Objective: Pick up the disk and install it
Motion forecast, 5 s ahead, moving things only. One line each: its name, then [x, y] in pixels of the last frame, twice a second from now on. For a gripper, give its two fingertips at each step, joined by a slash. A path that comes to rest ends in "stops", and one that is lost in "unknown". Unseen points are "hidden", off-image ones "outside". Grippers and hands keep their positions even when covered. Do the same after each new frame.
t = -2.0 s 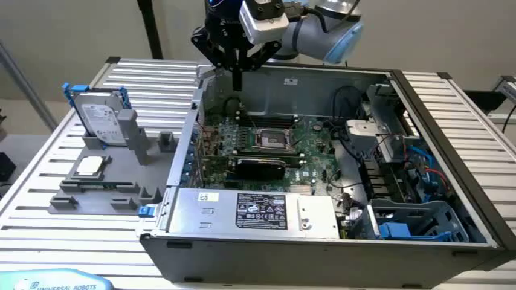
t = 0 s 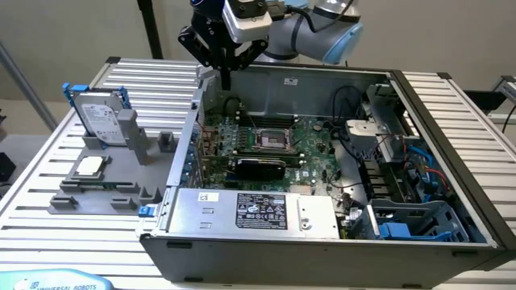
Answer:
black two-finger gripper: [224, 89]/[228, 89] [212, 86]/[216, 86] [200, 83]/[204, 83] [188, 80]/[192, 80] [176, 77]/[180, 77] [163, 75]/[167, 75] [150, 74]/[154, 74] [137, 72]/[141, 72] [125, 72]/[129, 72] [113, 72]/[117, 72] [101, 72]/[105, 72]

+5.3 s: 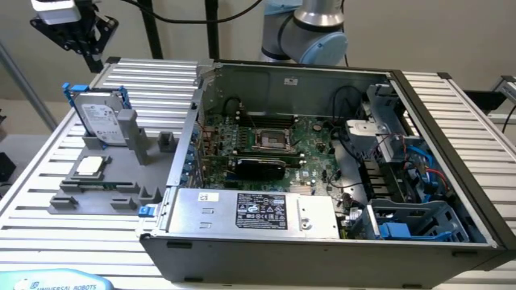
black two-finger gripper: [94, 72]/[98, 72] [88, 72]/[92, 72] [82, 72]/[87, 72] [77, 71]/[81, 71] [74, 71]/[78, 71] [71, 72]/[75, 72] stops

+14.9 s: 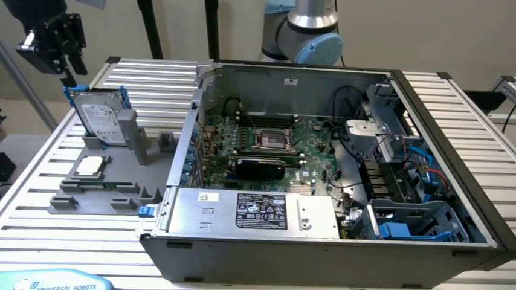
black two-finger gripper: [70, 87]/[81, 74] [72, 91]/[83, 78] [74, 94]/[85, 81] [76, 98]/[87, 85] [78, 101]/[88, 88] [80, 105]/[90, 91] [82, 109]/[92, 95] stops

